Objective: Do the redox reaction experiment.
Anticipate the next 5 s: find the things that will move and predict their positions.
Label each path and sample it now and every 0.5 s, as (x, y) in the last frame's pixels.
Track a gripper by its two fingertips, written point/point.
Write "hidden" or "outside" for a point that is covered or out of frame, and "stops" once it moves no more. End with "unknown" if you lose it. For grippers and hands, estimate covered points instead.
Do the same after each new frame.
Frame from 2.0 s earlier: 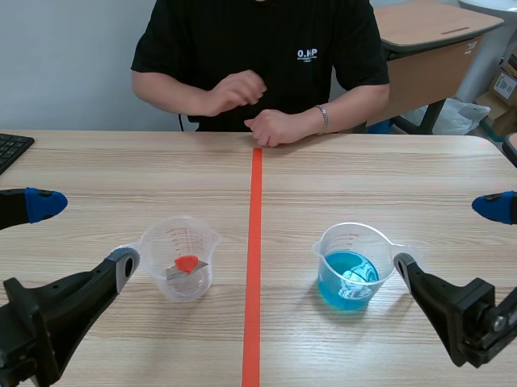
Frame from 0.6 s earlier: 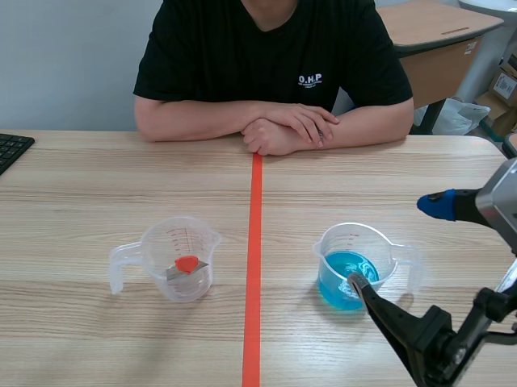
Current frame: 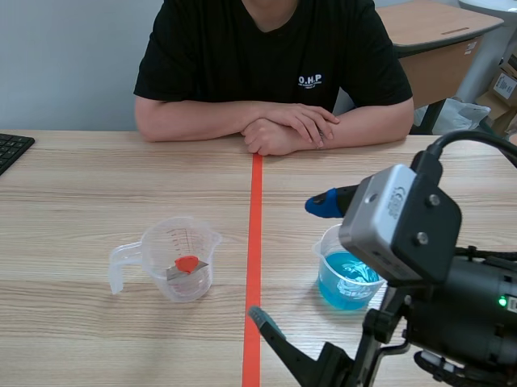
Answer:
metal plate with red hook handle: (187, 272) (187, 272) (187, 272) (187, 272) (187, 269) (187, 236) (183, 205) (207, 173) (301, 153) (389, 163) (389, 172)
robot's right gripper: (259, 313)/(309, 216) (193, 312)/(240, 205) (173, 319)/(207, 235) (176, 280)/(186, 256) (178, 261)/(180, 258) (180, 210)/(181, 207) (166, 172)/(168, 169) (193, 94)/(195, 91) (305, 84)/(307, 81) (412, 91)/(414, 89) (415, 107)/(417, 104)

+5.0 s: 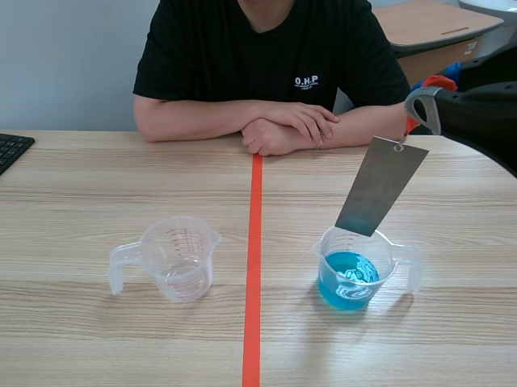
robot's left gripper: outside outside outside (10, 236)/(10, 236) (139, 203)/(139, 203) (257, 198)/(257, 198) (292, 210)/(292, 210) (324, 191)/(324, 191) (330, 189)/(330, 189) (326, 198)/(326, 198) (322, 200)/(322, 200)

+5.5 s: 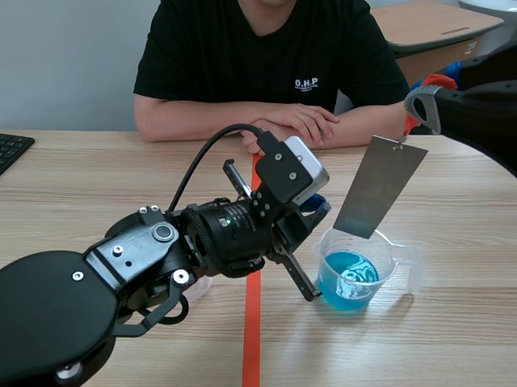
metal plate with red hook handle: (388, 172) (388, 172) (388, 172) (387, 173) (387, 177) (383, 189) (374, 211) (366, 233) (363, 242) stops
robot's left gripper: (321, 202)/(321, 202) (316, 211)/(316, 211) (315, 211)/(315, 211) (236, 197)/(236, 197) (76, 250)/(76, 250) outside outside stops
robot's right gripper: (415, 105)/(416, 103) (415, 105)/(416, 103) (415, 105)/(416, 103) (415, 107)/(417, 104) (416, 109)/(417, 107) (401, 139)/(402, 137) (401, 182)/(403, 180) (372, 207)/(373, 205) stops

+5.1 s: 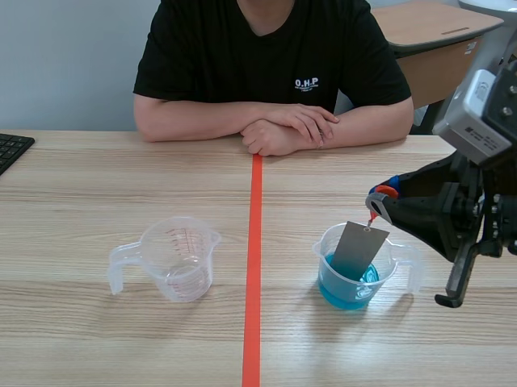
metal plate with red hook handle: (363, 242) (366, 242) (378, 221) (391, 201) (399, 185) (403, 171) stops
robot's left gripper: outside outside outside outside outside (38, 277)/(38, 277) (154, 215)/(154, 215) (255, 194)/(255, 194) (292, 209)/(292, 209) (314, 208)/(314, 208) (322, 207)/(322, 207)
robot's right gripper: (373, 205)/(374, 203) (376, 204)/(377, 202) (403, 165)/(404, 163) (405, 154)/(406, 152) (430, 115)/(431, 112) (426, 103)/(427, 101) (437, 96)/(439, 93) stops

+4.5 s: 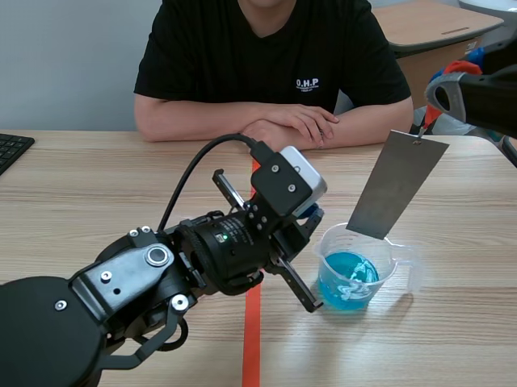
metal plate with red hook handle: (405, 169) (404, 169) (404, 169) (404, 169) (404, 169) (404, 169) (403, 168) (400, 169) (393, 192) (384, 217) (381, 229)
robot's left gripper: (314, 208)/(314, 208) (322, 207)/(322, 207) (321, 207)/(321, 207) (321, 207)/(321, 207) (291, 226)/(291, 226) (160, 219)/(160, 219) (34, 302)/(34, 302) outside outside outside outside
robot's right gripper: (437, 95)/(438, 93) (436, 95)/(438, 92) (436, 95)/(438, 92) (436, 95)/(438, 92) (436, 95)/(438, 92) (436, 94)/(438, 92) (436, 94)/(438, 92) (439, 92)/(441, 90) (422, 129)/(423, 127) (409, 160)/(410, 158) (398, 214)/(399, 211)

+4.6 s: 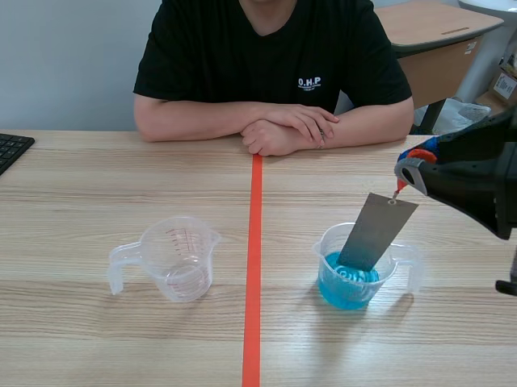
metal plate with red hook handle: (382, 222) (381, 230) (379, 239) (378, 246) (379, 245) (380, 244) (383, 237) (393, 204) (390, 191) (398, 165) (405, 150)
robot's left gripper: outside outside outside outside outside outside outside outside outside outside (13, 325)/(13, 325)
robot's right gripper: (404, 171)/(405, 169) (400, 212)/(401, 210) (398, 211)/(399, 208) (398, 211)/(399, 208) (398, 211)/(399, 208) (399, 211)/(400, 209) (411, 202)/(412, 200) (419, 155)/(420, 153) (414, 130)/(415, 127) (429, 89)/(430, 86) (442, 64)/(443, 62)

